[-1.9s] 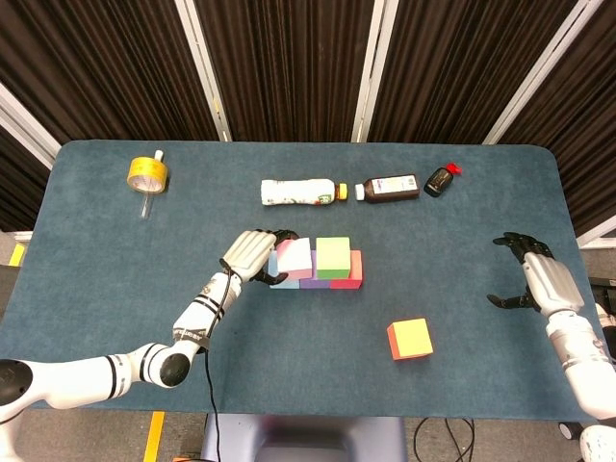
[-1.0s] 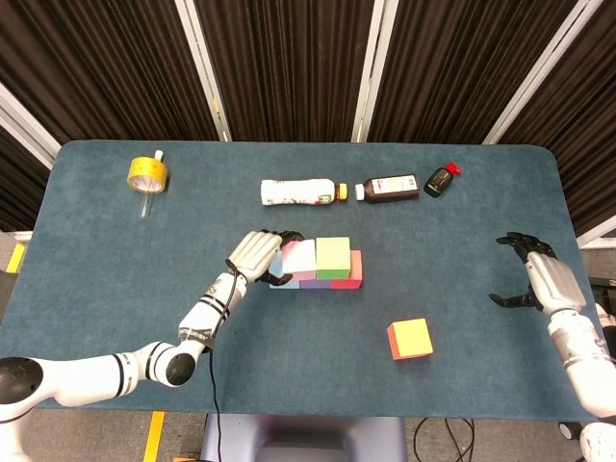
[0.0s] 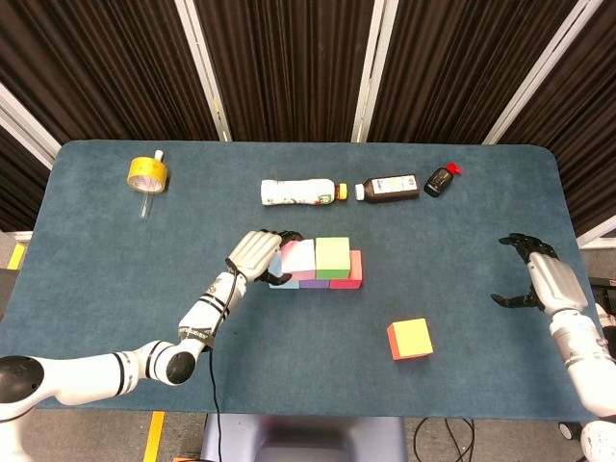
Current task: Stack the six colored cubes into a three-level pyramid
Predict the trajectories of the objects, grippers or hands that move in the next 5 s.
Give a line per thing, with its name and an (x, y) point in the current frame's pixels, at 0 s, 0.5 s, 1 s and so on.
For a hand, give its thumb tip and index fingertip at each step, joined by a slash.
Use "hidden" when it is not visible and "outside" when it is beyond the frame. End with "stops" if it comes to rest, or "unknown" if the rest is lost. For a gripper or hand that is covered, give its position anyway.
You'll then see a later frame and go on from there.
orange cube with yellow top: (410, 340) (410, 340) (410, 340) (410, 340) (410, 340) (410, 340) (410, 340) (410, 340) (410, 340) (404, 343) (362, 287)
left robot hand: (291, 275)/(302, 238) (291, 275)/(302, 239) (291, 275)/(303, 238) (292, 275)/(305, 235) (292, 276)/(306, 231) (291, 277)/(307, 229) (282, 277)/(298, 230) (228, 270)/(236, 217) (203, 278)/(208, 224) (198, 282)/(202, 228) (191, 287)/(194, 234)
right robot hand: (492, 295)/(499, 240) (492, 295)/(499, 240) (493, 295)/(501, 240) (493, 295)/(502, 240) (494, 295)/(504, 239) (495, 296)/(505, 238) (491, 302)/(499, 243) (453, 342)/(442, 289) (432, 359)/(417, 309) (412, 361)/(400, 320) (369, 305)/(358, 261)

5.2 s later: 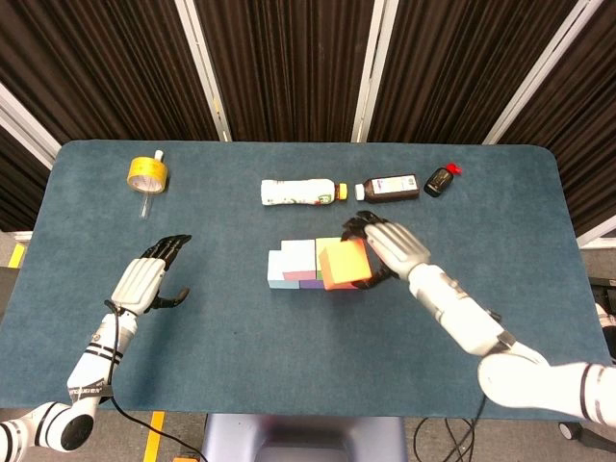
orange cube with yellow top: (345, 265) (317, 242) (316, 246) (315, 247) (314, 247) (315, 247) (315, 246) (316, 242) (316, 243) stops
right robot hand: (352, 283)/(342, 237) (322, 258)/(314, 216) (321, 262)/(314, 220) (321, 263)/(313, 221) (317, 263)/(312, 221) (319, 262)/(314, 221) (319, 261)/(314, 220) (320, 257)/(315, 216) (320, 257)/(315, 217) (321, 262)/(316, 221) (319, 263)/(315, 222)

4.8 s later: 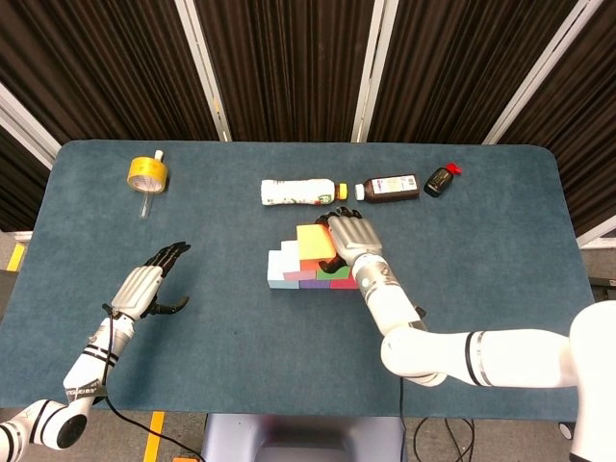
left robot hand: (188, 297)/(191, 246) (188, 297)/(190, 246) (188, 297)/(190, 246) (188, 298)/(190, 246) (193, 301)/(198, 250) (206, 308)/(215, 261) (229, 315)/(244, 276) (244, 304)/(259, 273) (253, 305)/(267, 273) (257, 311)/(269, 276) (260, 307)/(270, 269)
right robot hand: (320, 263)/(316, 222) (319, 263)/(314, 222) (318, 263)/(313, 222) (319, 265)/(312, 215) (344, 270)/(339, 209) (370, 272)/(367, 209) (375, 269)/(372, 214) (367, 271)/(362, 216) (364, 272)/(358, 218) (364, 272)/(358, 220) (365, 274)/(361, 222)

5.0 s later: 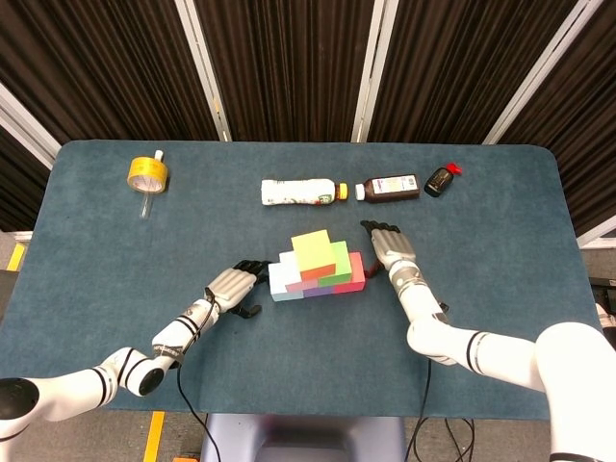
left robot hand: (260, 307)/(270, 269) (253, 303)/(267, 265) (241, 304)/(258, 264) (235, 317)/(253, 276) (251, 327)/(265, 289) (266, 324)/(271, 291) (271, 323)/(275, 290) (266, 321)/(271, 288) (265, 318)/(273, 284) (270, 316)/(279, 280) (276, 312)/(284, 278)
right robot hand: (365, 274)/(361, 222) (368, 279)/(363, 225) (375, 276)/(370, 218) (384, 270)/(380, 209) (385, 275)/(380, 216) (377, 280)/(372, 222) (370, 282)/(363, 225) (374, 282)/(367, 225) (370, 276)/(365, 218) (360, 269)/(357, 209) (357, 270)/(353, 210)

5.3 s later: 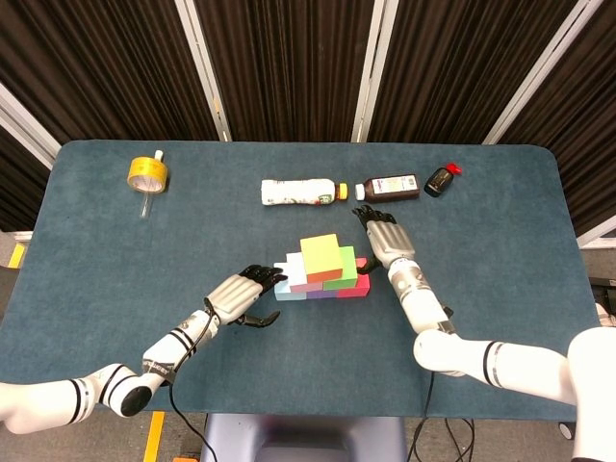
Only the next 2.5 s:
left robot hand: (279, 311)/(287, 277) (285, 310)/(290, 275) (284, 311)/(290, 276) (279, 311)/(287, 276) (251, 304)/(259, 263) (161, 298)/(162, 249)
right robot hand: (357, 270)/(352, 211) (359, 269)/(353, 211) (359, 270)/(353, 212) (364, 271)/(360, 212) (391, 270)/(391, 207) (454, 284)/(464, 214)

